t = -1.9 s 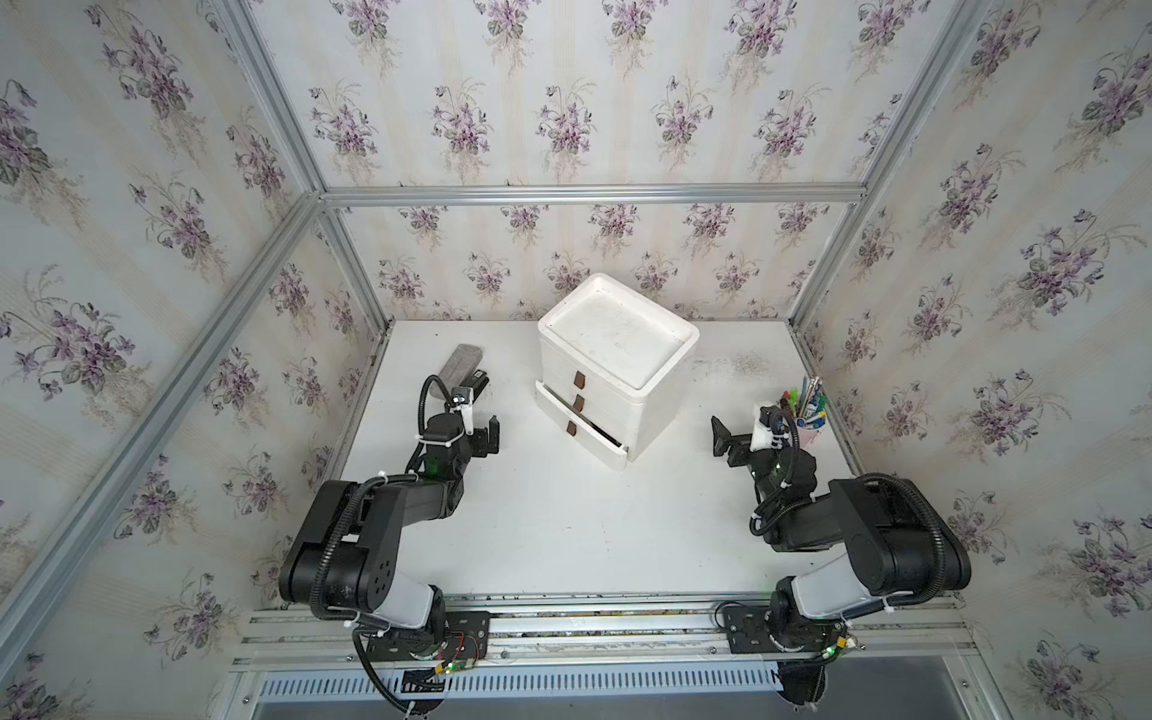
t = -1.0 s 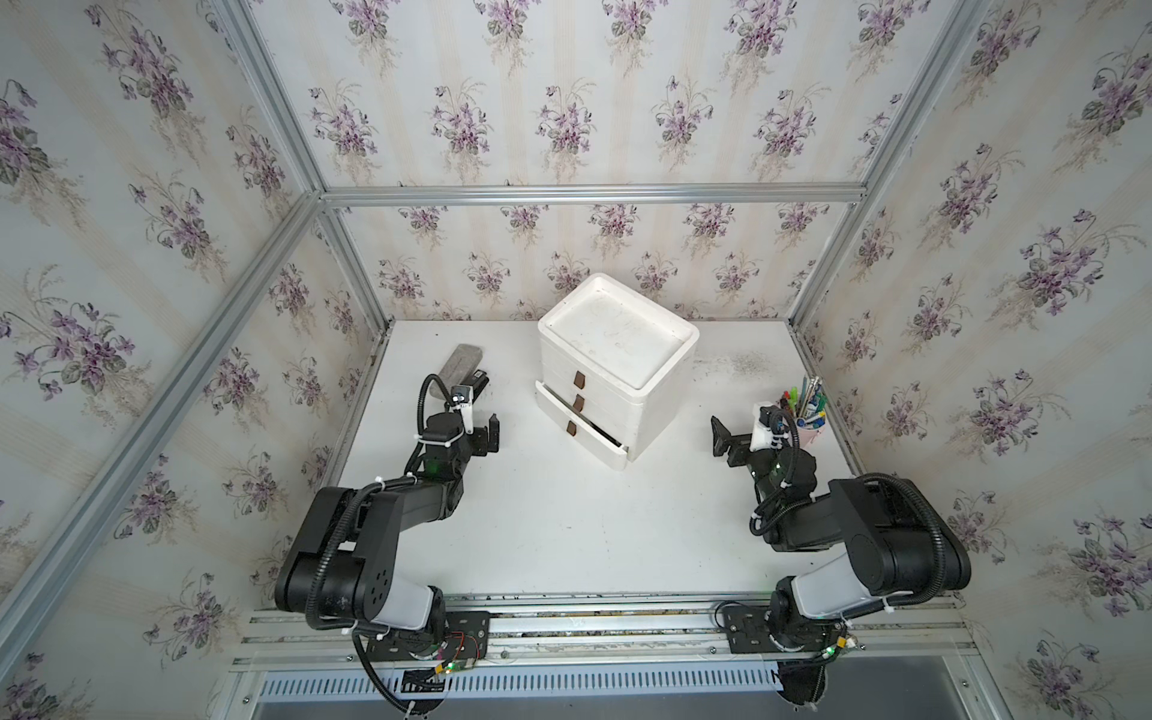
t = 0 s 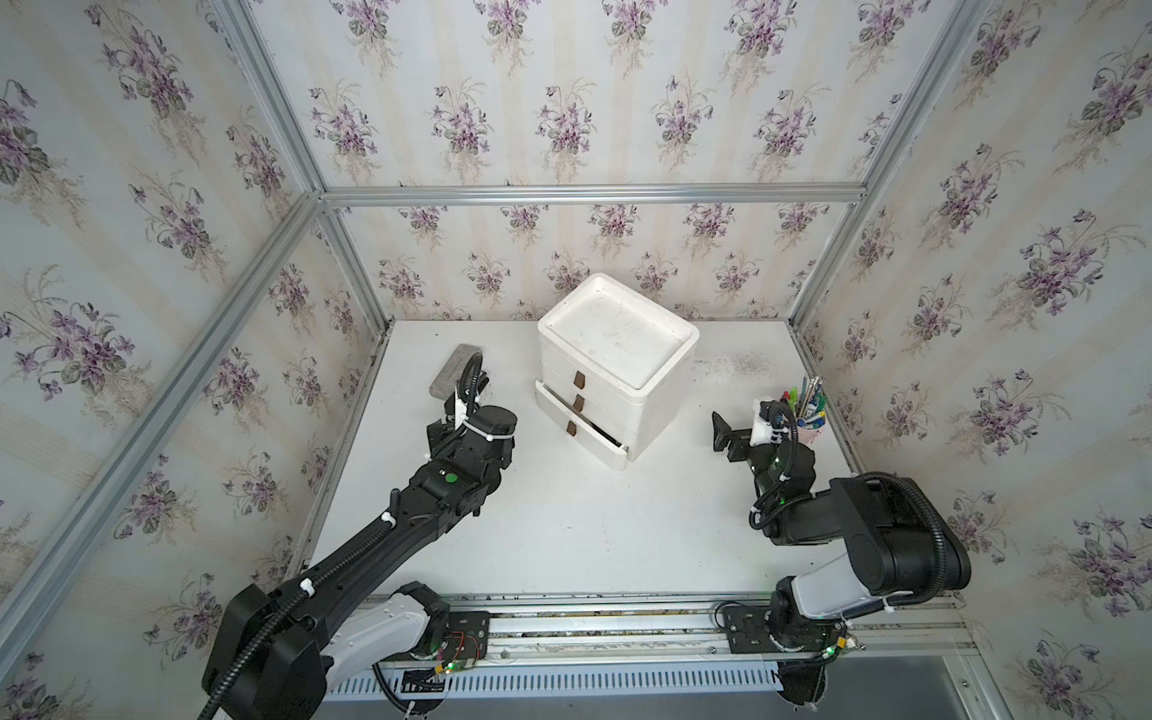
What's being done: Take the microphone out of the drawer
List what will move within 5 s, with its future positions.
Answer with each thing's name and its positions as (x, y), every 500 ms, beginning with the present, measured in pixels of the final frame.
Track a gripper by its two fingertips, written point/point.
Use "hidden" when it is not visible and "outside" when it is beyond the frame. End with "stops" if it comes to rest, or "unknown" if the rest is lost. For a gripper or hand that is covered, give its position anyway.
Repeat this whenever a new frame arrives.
robot's left gripper: (442, 422)/(493, 413) (451, 422)/(503, 418) (500, 411)/(548, 419) (541, 393)/(583, 410) (549, 388)/(591, 405) (551, 384)/(590, 402) (556, 381)/(589, 398) (563, 374)/(589, 389) (568, 375)/(582, 383) stops
robot's right gripper: (716, 413)/(758, 409) (725, 402)/(771, 400) (739, 348)/(786, 349) (677, 312)/(717, 302) (633, 308)/(673, 294) (633, 314)/(674, 300) (639, 328)/(678, 314) stops

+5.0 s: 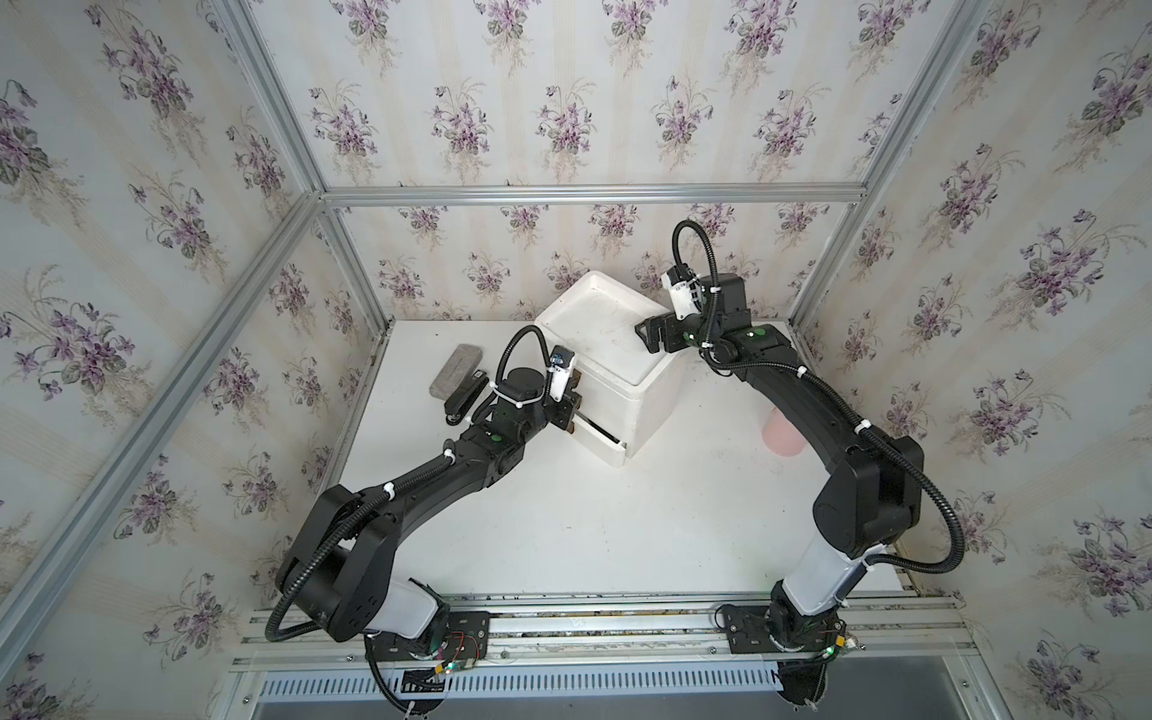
white drawer with brown pull tab: (587, 369) (585, 373) (580, 378) (572, 383) (565, 389) (562, 392) (558, 396) stops
blue toy microphone: hidden (596, 374) (590, 376) (581, 380) (572, 385) (567, 391) (562, 396) stops
blue toy microphone: hidden hidden hidden (598, 374) (590, 378) (584, 383) (578, 388) stops
robot's left gripper: (573, 381)/(574, 382) (564, 387)/(565, 388) (555, 391)/(557, 391) (546, 396)/(547, 397) (537, 405)/(538, 406) (523, 419)/(524, 419) (516, 427)/(517, 427) (493, 399)/(539, 409) (507, 374)/(557, 385) (511, 382)/(561, 379) (519, 388)/(567, 383)

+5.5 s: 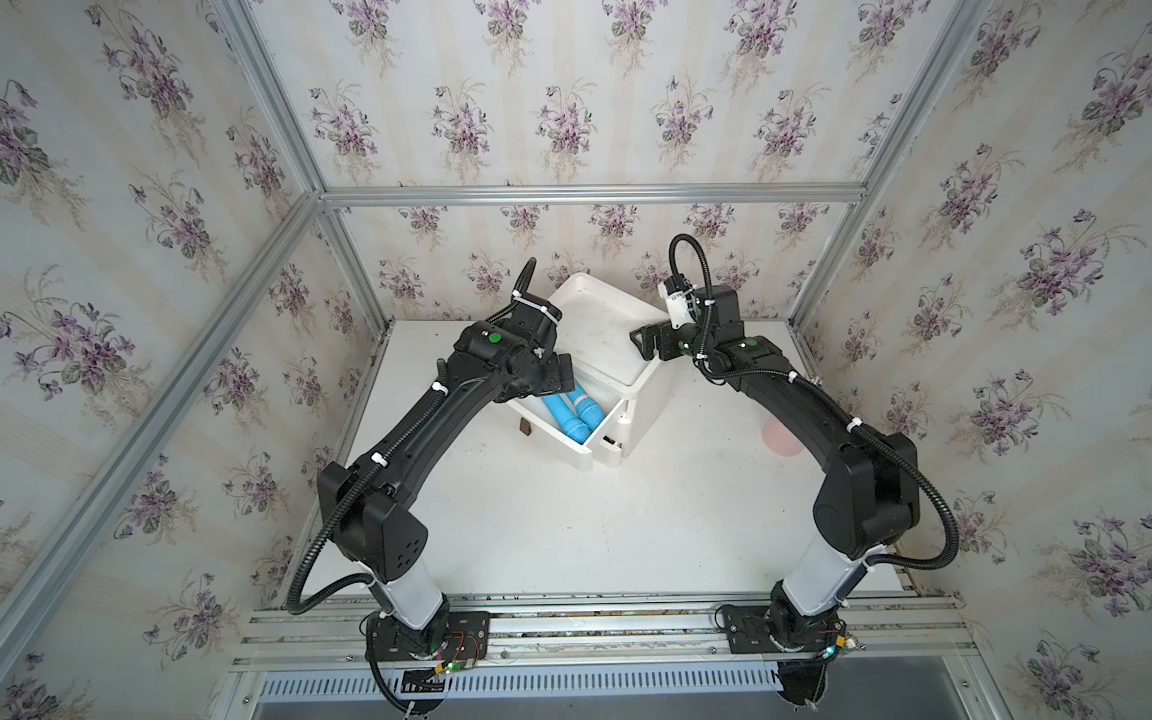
blue toy microphone: (556, 401) (556, 401) (556, 401) (556, 402) (556, 403) (556, 403) (553, 401) (548, 399) (540, 388) (531, 377) (522, 368)
robot's left gripper: (518, 389)/(566, 381) (522, 392)/(569, 384) (528, 395)/(561, 386) (531, 397)/(558, 389) (536, 392)/(553, 386) (538, 392)/(554, 385) (531, 385)/(546, 377) (525, 377)/(540, 369) (517, 365)/(532, 358) (508, 350)/(524, 343) (497, 338)/(513, 330)

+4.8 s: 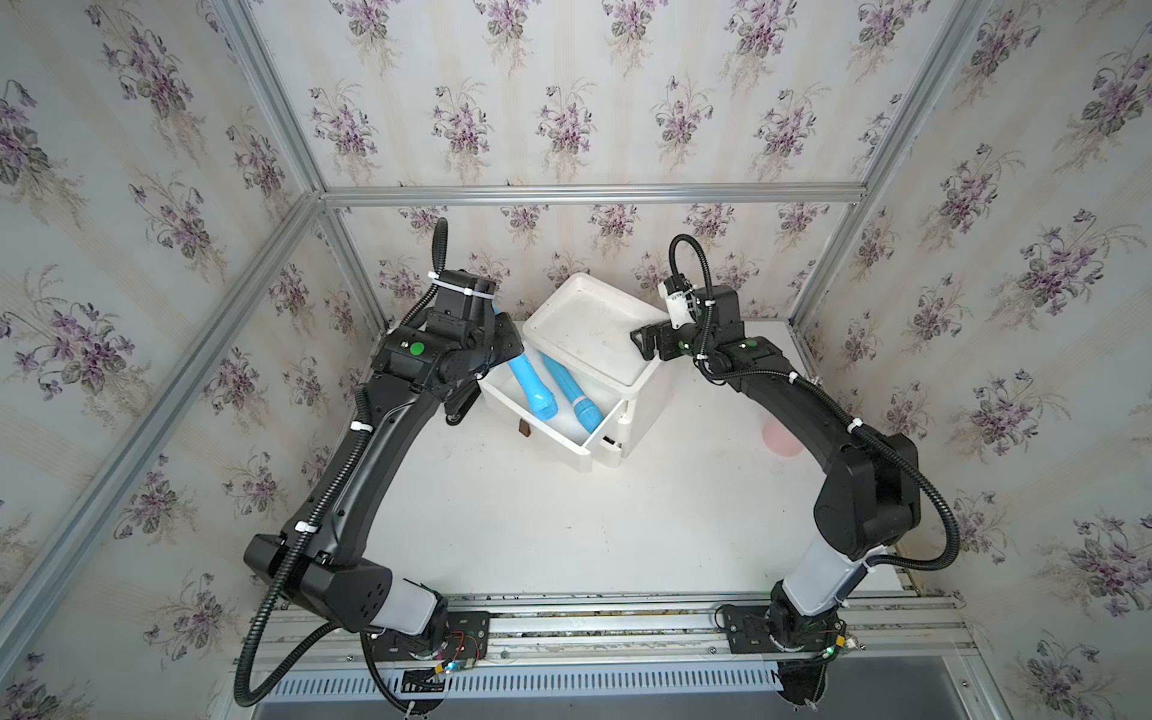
blue toy microphone: (526, 371) (515, 374) (503, 395) (492, 454) (486, 499) (478, 499) (469, 499) stops
robot's left gripper: (500, 343)/(517, 335) (490, 337)/(506, 329) (485, 368)/(502, 363) (476, 424)/(494, 420) (472, 469)/(489, 464) (450, 490)/(465, 482) (436, 490)/(450, 479) (441, 481)/(454, 472) (440, 485)/(457, 472) (438, 484)/(462, 466) (423, 461)/(463, 433)

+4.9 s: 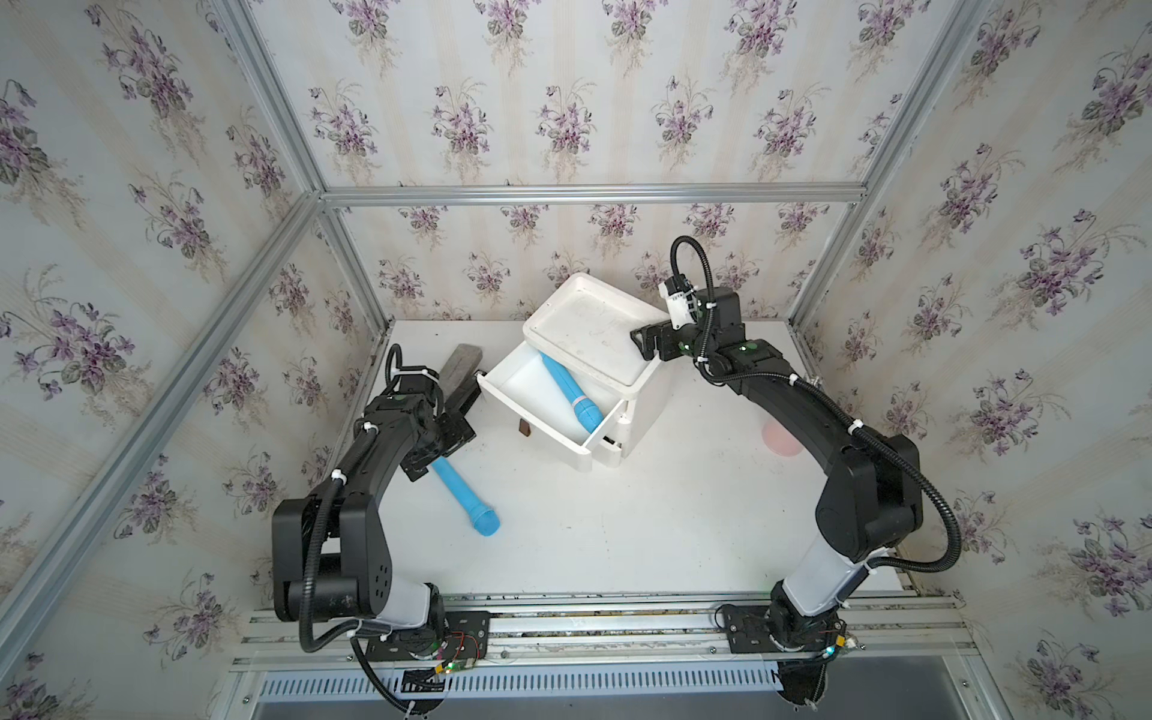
robot's left gripper: (428, 469)/(467, 440) (402, 420)/(447, 392) (456, 387)/(499, 367) (518, 385)/(563, 376) (539, 392)/(574, 386) (549, 402)/(584, 395) (556, 404)/(585, 397) (556, 406)/(578, 401) (556, 407)/(572, 402) (558, 397)/(574, 392) (553, 399)/(569, 392)

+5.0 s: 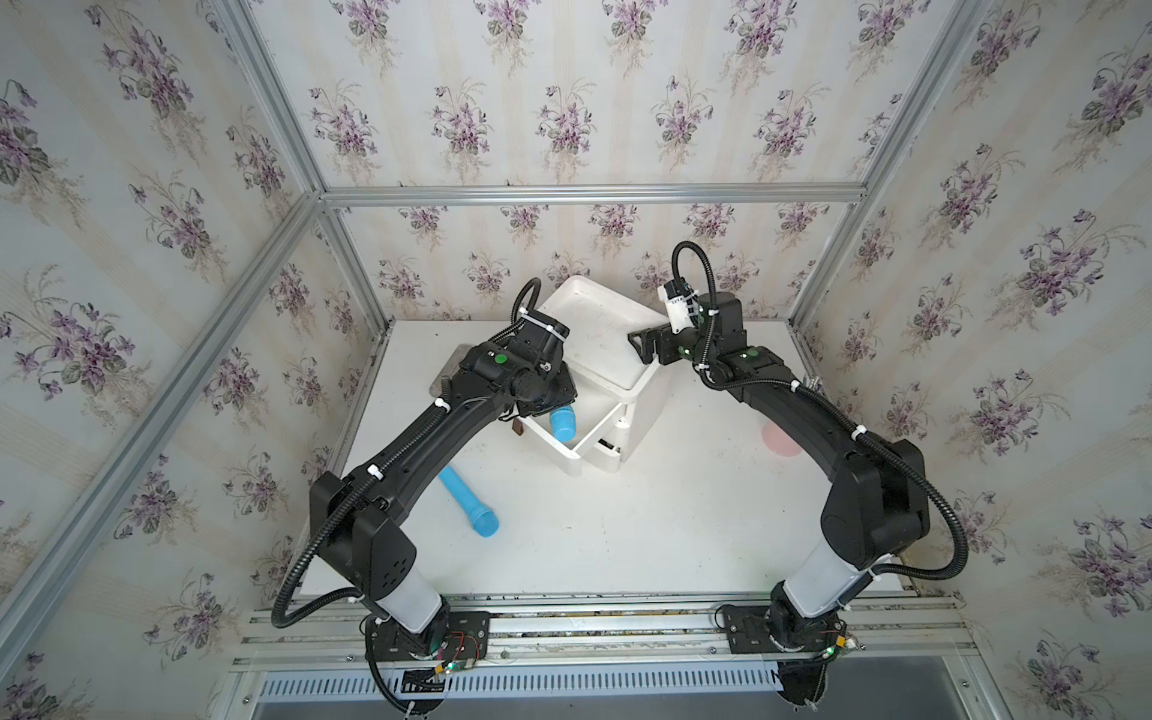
blue toy microphone: (558, 392) (549, 387) (534, 380) (518, 373) (470, 394) (436, 455) (439, 473) (442, 491) (444, 500) (444, 506) (445, 509)
robot's left gripper: (553, 399)/(569, 392) (544, 398)/(560, 391) (534, 394)/(548, 384) (516, 373)/(527, 363) (466, 396)/(479, 387) (428, 460)/(444, 448) (431, 492)/(446, 480) (437, 507)/(450, 495) (442, 514)/(455, 503) stops

